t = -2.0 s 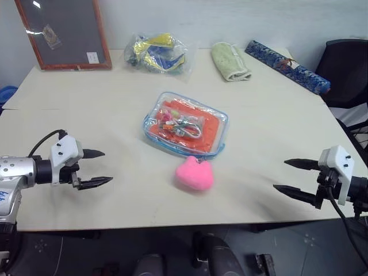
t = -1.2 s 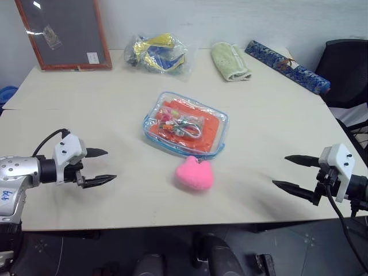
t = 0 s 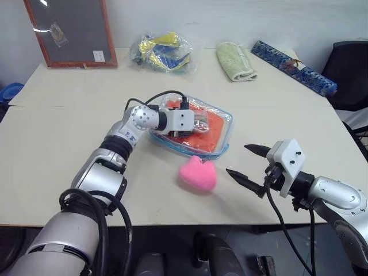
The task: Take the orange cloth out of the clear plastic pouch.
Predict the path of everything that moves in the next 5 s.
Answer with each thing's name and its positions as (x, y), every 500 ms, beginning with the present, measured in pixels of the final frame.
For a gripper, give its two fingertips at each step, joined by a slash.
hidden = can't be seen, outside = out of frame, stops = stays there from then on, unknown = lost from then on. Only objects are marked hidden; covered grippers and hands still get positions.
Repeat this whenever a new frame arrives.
clear pouch with blue trim: (191, 125) (170, 124) (140, 126) (129, 126) (128, 126) (130, 125) (131, 125) (131, 125) (131, 125) (132, 124) (134, 122)
orange cloth: (191, 126) (170, 124) (141, 127) (131, 127) (130, 126) (132, 125) (133, 125) (133, 125) (133, 125) (134, 124) (136, 122)
pink plush keychain: (198, 174) (190, 174) (178, 170) (170, 168) stops
small packet of colorful items: (187, 122) (145, 117) (101, 123) (73, 130) (73, 131) (75, 129) (75, 126) (31, 150) (3, 165) stops
left gripper: (190, 121)/(190, 131) (147, 118)/(147, 121) (79, 126)/(90, 133) (20, 135)/(44, 146) (20, 139)/(48, 150) (45, 131)/(69, 143) (63, 126)/(83, 135) (28, 153)/(38, 157) (21, 161)/(28, 167) (80, 131)/(92, 155) (109, 123)/(108, 143)
right gripper: (244, 146)/(225, 168) (231, 147)/(218, 175) (223, 150)/(215, 179) (216, 154)/(213, 184) (215, 154)/(211, 184) (215, 152)/(210, 182) (215, 150)/(209, 179) (212, 152)/(208, 183) (210, 154)/(209, 185) (212, 155)/(209, 185) (216, 154)/(209, 184)

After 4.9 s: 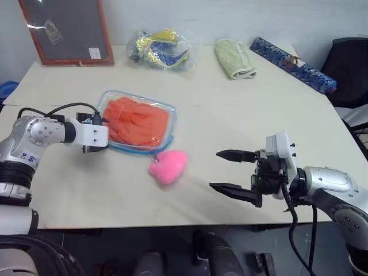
clear pouch with blue trim: (133, 122) (137, 122) (163, 136) (177, 142) (179, 143) (179, 143) (182, 143) stops
orange cloth: (135, 122) (138, 121) (163, 135) (177, 141) (179, 142) (179, 142) (181, 142) (181, 142) (181, 142) stops
pink plush keychain: (168, 167) (170, 166) (187, 184) (196, 193) (197, 194) (197, 194) (202, 193) (205, 192) (205, 191) (202, 188) (198, 185)
left gripper: (109, 121)/(108, 145) (110, 131)/(110, 138) (134, 146)/(135, 149) (147, 152)/(148, 155) (163, 163)/(163, 179) (188, 181)/(180, 197) (197, 189)/(190, 200) (195, 191)/(193, 195) (195, 189)/(193, 193) (192, 185)/(190, 189) (189, 182)/(186, 186)
right gripper: (216, 154)/(209, 184) (218, 155)/(210, 185) (223, 164)/(217, 194) (227, 168)/(220, 198) (233, 158)/(222, 186) (231, 160)/(224, 190) (226, 153)/(221, 182) (217, 152)/(215, 176) (212, 158)/(212, 166) (214, 160)/(215, 166) (217, 161)/(218, 165)

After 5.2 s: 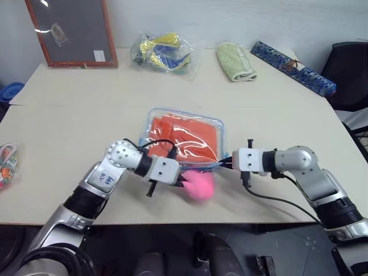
clear pouch with blue trim: (184, 140) (191, 143) (194, 148) (196, 152) (198, 152) (200, 149) (202, 149) (202, 150) (202, 150) (201, 150) (206, 149)
orange cloth: (183, 139) (190, 142) (192, 148) (195, 152) (196, 151) (197, 148) (200, 149) (200, 150) (200, 150) (199, 150) (203, 149)
pink plush keychain: (197, 184) (174, 177) (151, 172) (135, 170) (142, 174) (141, 169) (129, 159) (123, 157) (130, 158) (137, 159) (142, 160)
left gripper: (187, 181)/(185, 185) (159, 169)/(160, 177) (133, 161)/(138, 171) (115, 156)/(123, 168) (126, 159)/(133, 174) (125, 158)/(131, 163) (110, 154)/(116, 156) (107, 152)/(113, 156) (133, 153)/(134, 165) (159, 155)/(155, 175) (175, 152)/(173, 169)
right gripper: (218, 162)/(219, 165) (227, 163)/(228, 174) (236, 163)/(235, 183) (240, 162)/(239, 189) (231, 159)/(230, 183) (233, 171)/(234, 174) (238, 173)/(239, 176) (241, 170)/(241, 178) (238, 166)/(233, 183) (235, 161)/(225, 187) (232, 162)/(220, 186)

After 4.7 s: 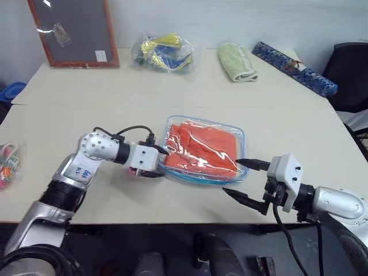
clear pouch with blue trim: (203, 150) (208, 149) (212, 147) (218, 147) (219, 147) (221, 147) (223, 146) (229, 146) (235, 146) (213, 134) (194, 128)
orange cloth: (200, 150) (205, 148) (209, 146) (214, 146) (217, 146) (219, 145) (220, 158) (212, 181) (206, 191) (236, 181) (266, 162)
pink plush keychain: (140, 159) (144, 160) (149, 160) (155, 162) (157, 162) (160, 163) (161, 159) (166, 154) (181, 144) (178, 141) (168, 146)
left gripper: (170, 154)/(165, 175) (179, 151)/(178, 166) (189, 148)/(191, 156) (198, 147)/(201, 152) (201, 149)/(204, 153) (204, 150)/(207, 154) (201, 136)/(205, 140) (204, 124)/(208, 127) (210, 122)/(215, 125) (191, 124)/(196, 127) (172, 138)/(177, 145)
right gripper: (235, 160)/(222, 187) (230, 164)/(219, 186) (225, 167)/(216, 184) (221, 164)/(214, 175) (218, 162)/(213, 170) (216, 160)/(213, 165) (222, 173)/(221, 176) (224, 193)/(224, 195) (222, 201)/(222, 203) (251, 188)/(252, 192) (285, 165)/(281, 174)

